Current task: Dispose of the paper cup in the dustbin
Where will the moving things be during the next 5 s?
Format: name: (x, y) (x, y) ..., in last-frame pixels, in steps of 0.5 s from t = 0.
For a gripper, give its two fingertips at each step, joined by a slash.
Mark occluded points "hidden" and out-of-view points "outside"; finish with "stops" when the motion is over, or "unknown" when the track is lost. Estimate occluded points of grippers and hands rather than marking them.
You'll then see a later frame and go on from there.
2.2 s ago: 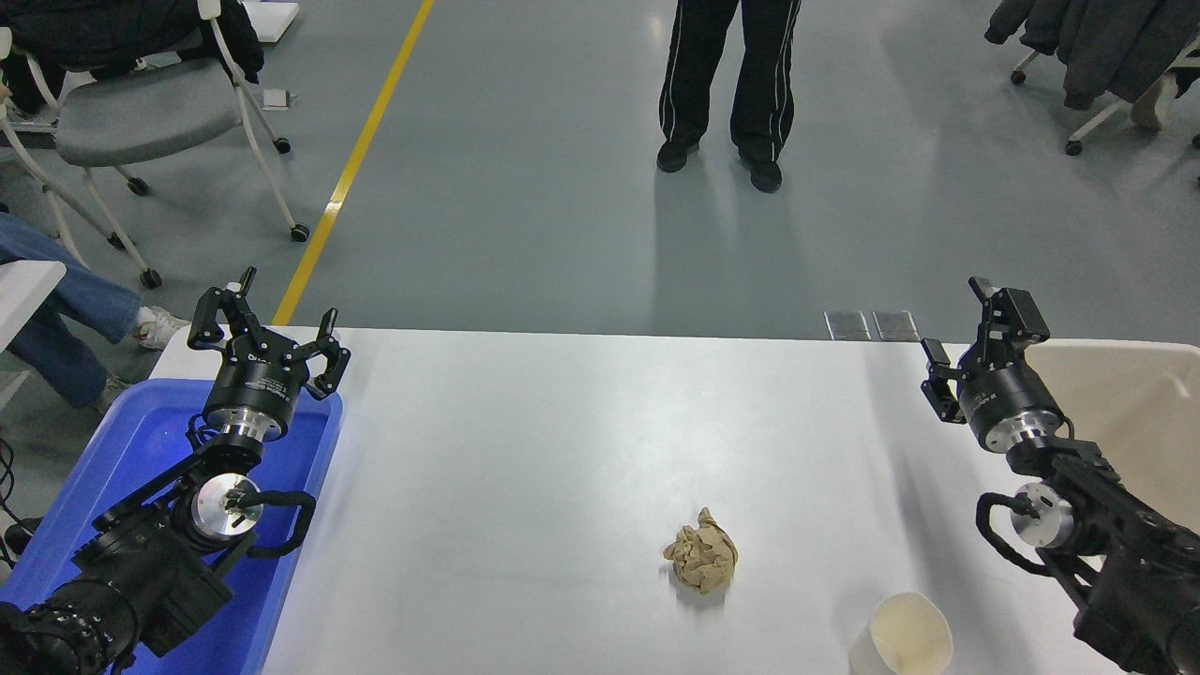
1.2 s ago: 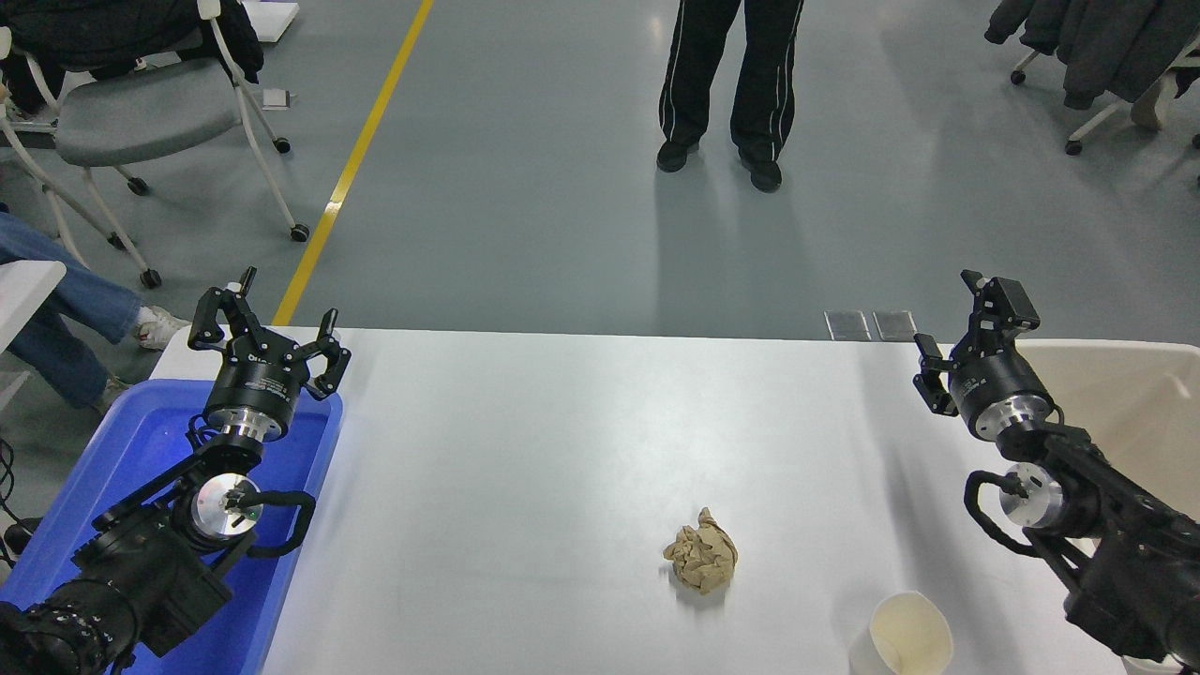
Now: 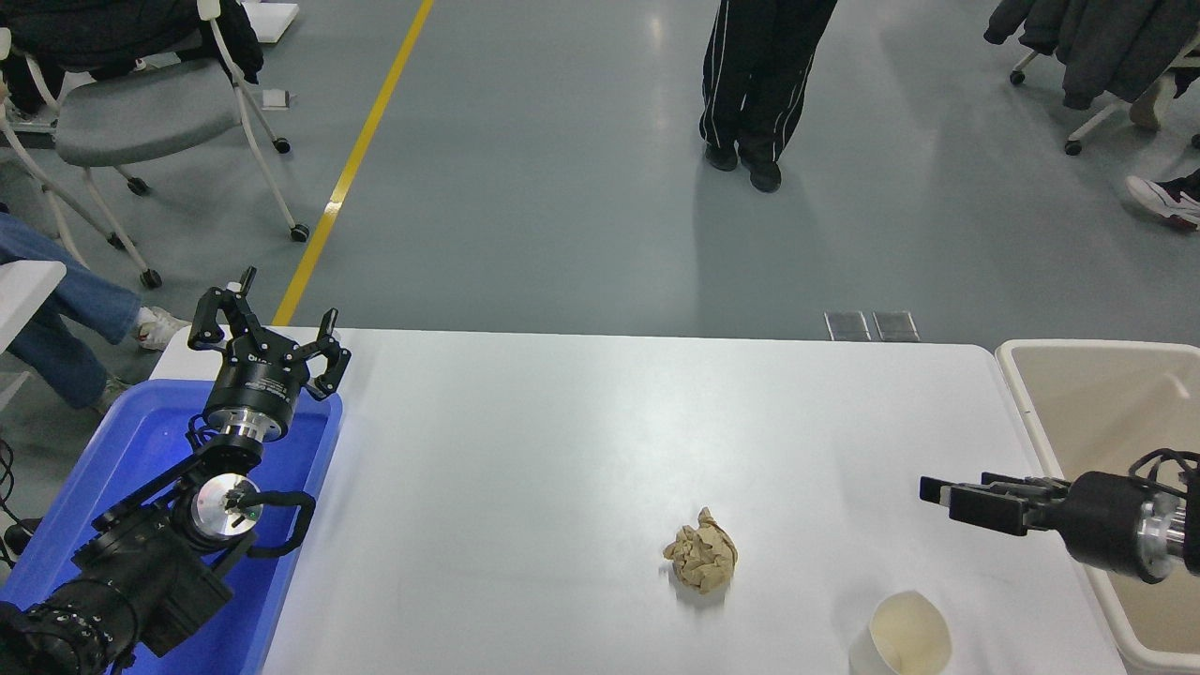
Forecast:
white paper cup: (900, 643) (900, 643) (900, 643) (900, 643) (900, 643) (905, 642) (918, 626) (957, 549) (1002, 433) (1040, 383) (1105, 381)
robot's right gripper: (913, 484)/(967, 479) (945, 590)/(995, 554) (940, 624)/(990, 585) (906, 621)/(951, 584) (894, 628)/(925, 600) (911, 618)/(911, 618) (913, 615)/(913, 615) (957, 526)/(957, 526) (1006, 394)/(1006, 394) (1036, 354)/(1036, 354) (1112, 365)/(1112, 365)

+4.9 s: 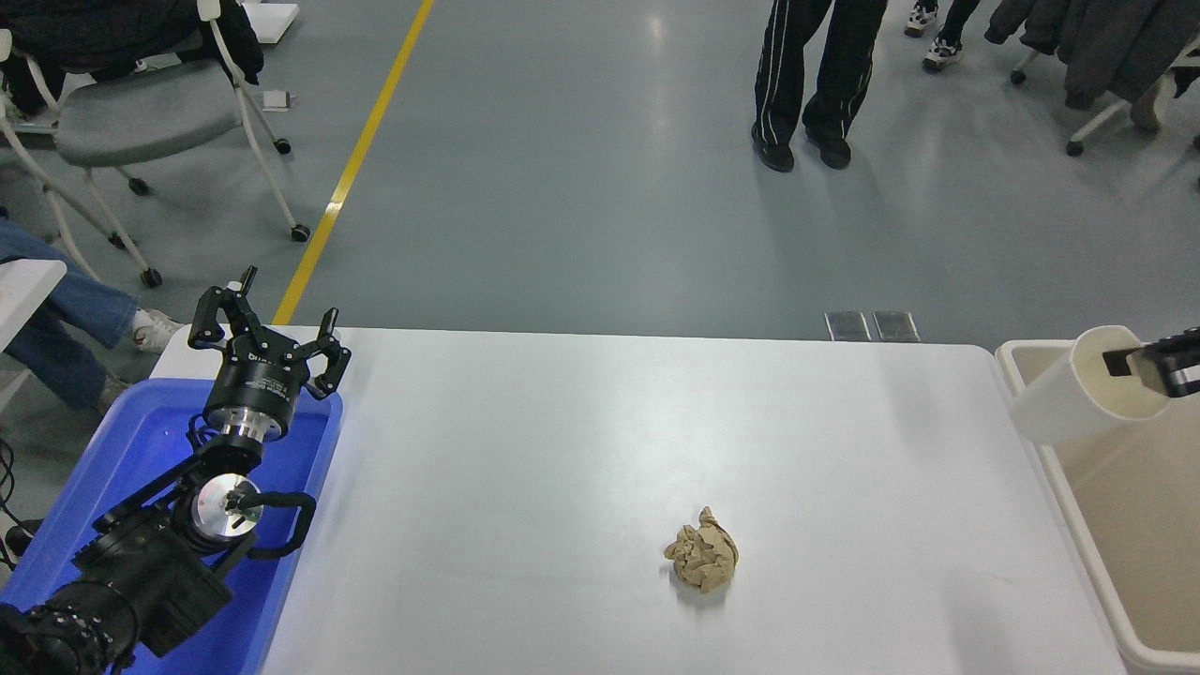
white paper cup: (1087, 386) (1160, 366) (1185, 387) (1198, 439) (1198, 471) (1195, 483) (1121, 559) hidden hidden hidden hidden
robot's right gripper: (1091, 363)/(1091, 363) (1186, 352)/(1186, 352) outside outside outside outside outside outside outside outside (1122, 257)/(1066, 321)

